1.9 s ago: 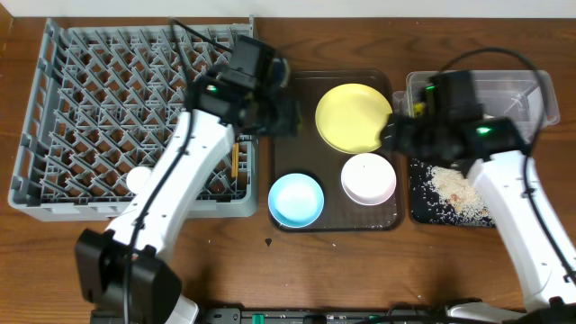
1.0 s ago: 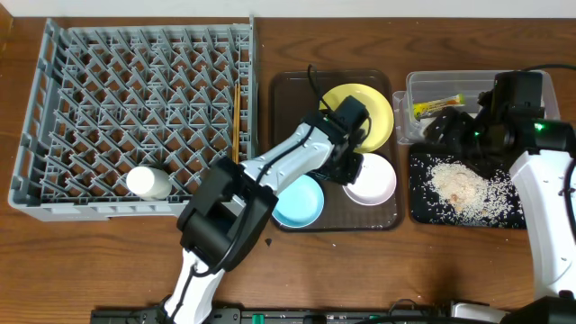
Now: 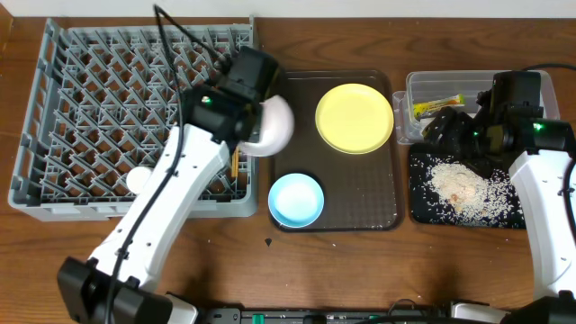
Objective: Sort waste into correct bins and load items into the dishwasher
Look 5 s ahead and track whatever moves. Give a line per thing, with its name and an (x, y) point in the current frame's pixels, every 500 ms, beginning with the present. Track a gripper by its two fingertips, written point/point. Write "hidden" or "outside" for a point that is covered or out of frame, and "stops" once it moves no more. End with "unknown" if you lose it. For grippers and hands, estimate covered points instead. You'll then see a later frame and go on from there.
pale pink bowl: (265, 126) (182, 113) (150, 108) (161, 113) (173, 121) (172, 122) (172, 122) (172, 122) (172, 122) (172, 122) hidden
light blue bowl: (296, 200) (296, 200) (296, 200) (296, 200) (296, 200) (296, 200) (296, 200) (319, 193) (325, 192) (323, 193) (236, 127)
robot's left gripper: (221, 118)/(223, 118) (140, 99)/(141, 99) (128, 101)/(129, 101) (143, 102)/(146, 104) (176, 108)/(197, 116) (254, 123)/(262, 124) (303, 183)/(304, 184) (343, 198)/(349, 199) (289, 175)/(311, 177) (304, 195)/(305, 195) (195, 122)/(197, 122)

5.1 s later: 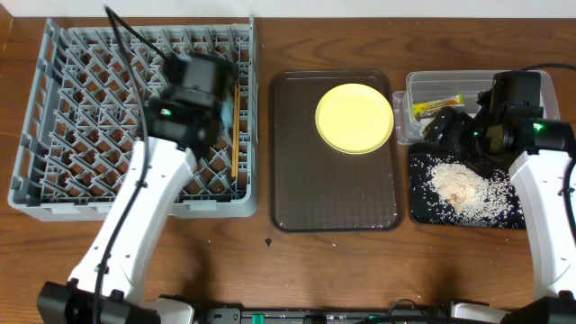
light blue bowl: (214, 110) hidden hidden hidden (94, 114) (109, 117) (122, 119) (129, 122) (135, 124) stops
yellow plate: (355, 118) (355, 118) (355, 118) (355, 118) (355, 118) (355, 118) (355, 118) (355, 118) (355, 118) (348, 121) (337, 127)
robot's left gripper: (159, 107)/(161, 107) (68, 105)/(69, 105) (66, 114)/(67, 114) (55, 108)/(56, 109) (77, 105)/(78, 106) (86, 99)/(106, 106) (126, 98)/(159, 99) (216, 103)/(258, 110) (251, 131)/(290, 141) (249, 140)/(288, 150) (246, 139)/(287, 147)
robot's right gripper: (425, 131)/(461, 156) (425, 131)/(461, 156) (425, 131)/(461, 156) (425, 131)/(461, 156) (425, 131)/(461, 156) (424, 131)/(461, 156) (424, 131)/(461, 156) (401, 135)/(438, 152) (358, 144)/(385, 154) (357, 150)/(368, 157) (371, 155)/(371, 155)

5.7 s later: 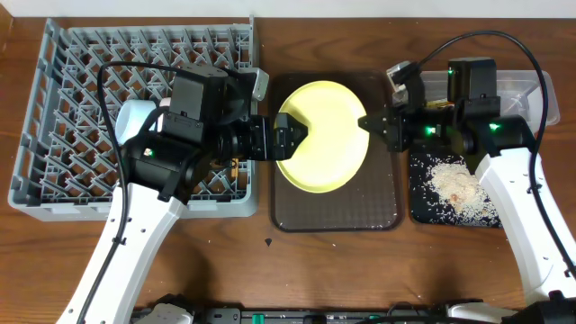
pale pink bowl: (172, 122) (172, 122) hidden (172, 122) (172, 122) (172, 122) (172, 122) (172, 122) (177, 123) (186, 124) (186, 124)
yellow plate: (322, 136) (294, 134) (183, 114) (97, 104) hidden hidden hidden hidden (122, 116) stops
robot's left gripper: (266, 130)/(305, 131) (274, 130)/(277, 130) (135, 109)/(141, 109) (74, 100)/(79, 101) (79, 101)/(84, 102) (84, 96)/(89, 98) (77, 96)/(99, 101) (72, 90)/(116, 97) (111, 95)/(161, 101) (94, 160)/(154, 150) (83, 181)/(146, 169)
robot's right gripper: (360, 122)/(360, 122) (348, 129)/(365, 117) (355, 124)/(381, 115) (357, 125)/(386, 117) (359, 127)/(389, 120) (359, 129)/(389, 122) (359, 130)/(389, 124) (359, 132)/(389, 126) (361, 132)/(390, 127) (375, 124)/(409, 116) (377, 129)/(417, 120)

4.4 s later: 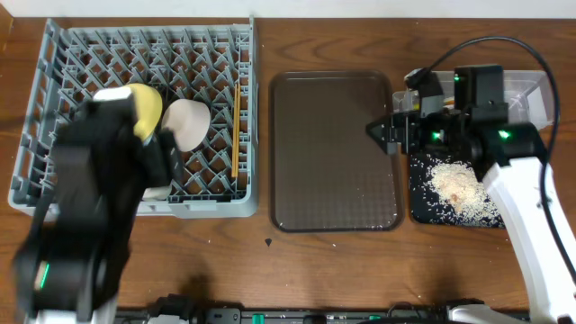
robot's left gripper: (110, 140)/(167, 133) (83, 181)/(146, 169) (83, 181)/(146, 169) (82, 181)/(150, 169) (83, 181)/(151, 168) (83, 181)/(151, 168) (83, 180)/(151, 168) (83, 180)/(151, 168) (74, 185)/(134, 161) (117, 189)/(165, 174) (142, 191)/(185, 179)
robot's right gripper: (368, 128)/(399, 123) (377, 127)/(418, 118) (377, 141)/(417, 133) (380, 142)/(421, 116) (392, 184)/(437, 158) (393, 201)/(440, 179) stops

